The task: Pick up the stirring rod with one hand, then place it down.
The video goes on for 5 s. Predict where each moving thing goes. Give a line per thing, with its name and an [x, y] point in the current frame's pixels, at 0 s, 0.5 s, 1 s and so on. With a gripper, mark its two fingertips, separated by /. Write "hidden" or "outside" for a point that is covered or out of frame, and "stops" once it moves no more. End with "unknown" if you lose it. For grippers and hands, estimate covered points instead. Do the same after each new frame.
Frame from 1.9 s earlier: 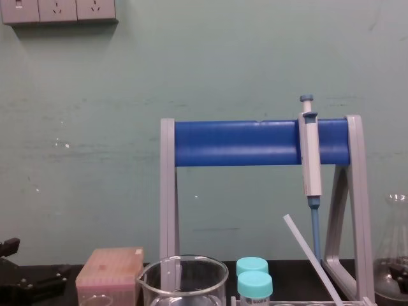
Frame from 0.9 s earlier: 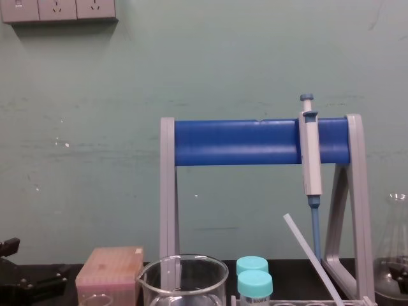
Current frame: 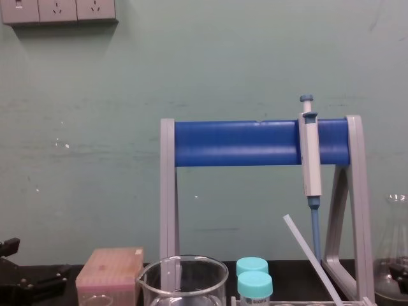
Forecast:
white stirring rod: [330, 287] [330, 287] [330, 287] [330, 287] [330, 287] [330, 287] [330, 287] [330, 287] [330, 287] [330, 287] [328, 247]
right gripper: [391, 270]/[407, 244] [391, 270]/[407, 244] [381, 232]/[407, 205] [335, 223]/[369, 194] [290, 237]/[324, 211] [275, 251]/[307, 231] [275, 249]/[307, 230] [280, 246]/[302, 232] [286, 242]/[298, 234] [292, 240]/[298, 236] [292, 195]/[299, 192]

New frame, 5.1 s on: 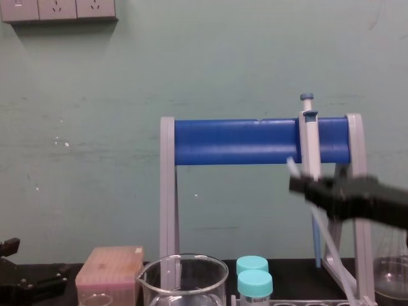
white stirring rod: [327, 237] [330, 210] [333, 183] [335, 162] stops
right gripper: [292, 184]/[299, 180] [301, 154]/[310, 150] [311, 123]/[320, 119] [318, 99]/[329, 94] stops

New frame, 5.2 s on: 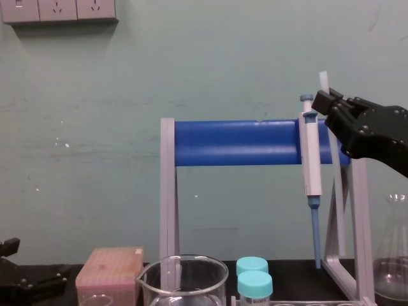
white stirring rod: [336, 164] [337, 185] [339, 205] [340, 220] [341, 237] [336, 263] [334, 273] [331, 282] [329, 287] stops
right gripper: [317, 100]/[328, 96] [314, 118]/[325, 114] [313, 139]/[324, 135] [313, 157]/[324, 154] [312, 176]/[323, 172] [306, 205]/[316, 201] [303, 218]/[314, 214] [298, 220]/[312, 210] [289, 224]/[314, 204] [308, 186]/[348, 165] [350, 213]/[392, 193]

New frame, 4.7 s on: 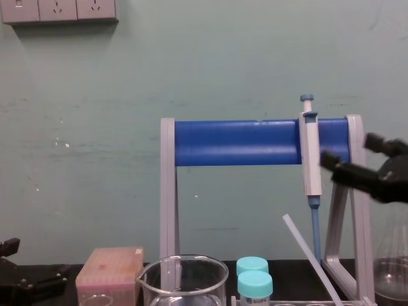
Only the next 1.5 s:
right gripper: [323, 159]/[368, 141] [368, 249]/[407, 227] [373, 256]/[407, 233] [373, 256]/[407, 233]

